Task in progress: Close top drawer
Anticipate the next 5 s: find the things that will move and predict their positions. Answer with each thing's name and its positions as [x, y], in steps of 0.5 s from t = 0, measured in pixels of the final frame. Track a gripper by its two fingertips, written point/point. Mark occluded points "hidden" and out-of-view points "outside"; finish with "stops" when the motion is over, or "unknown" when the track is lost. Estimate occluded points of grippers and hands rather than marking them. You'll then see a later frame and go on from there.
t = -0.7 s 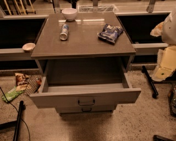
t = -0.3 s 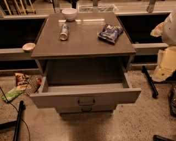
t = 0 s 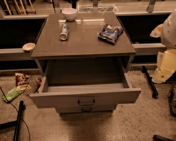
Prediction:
grey top drawer with black handle: [86, 81] [86, 81] [86, 81] [86, 81] [86, 81] [86, 81] [86, 81] [85, 80] [85, 78] [85, 73] [85, 70]
robot gripper with yellow fingers: [151, 35]/[154, 82] [137, 61]/[145, 97] [131, 78]/[139, 103] [130, 90]/[134, 106] [128, 103]/[130, 108] [122, 102]/[125, 107] [116, 101]/[118, 105] [112, 98]/[114, 102] [111, 95]/[112, 100] [111, 87]/[113, 104] [111, 86]/[112, 100]

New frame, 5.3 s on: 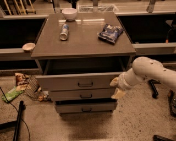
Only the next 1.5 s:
robot gripper with yellow fingers: [111, 85]/[112, 97] [110, 81]/[112, 96] [110, 78]/[112, 95] [110, 76]/[112, 94]

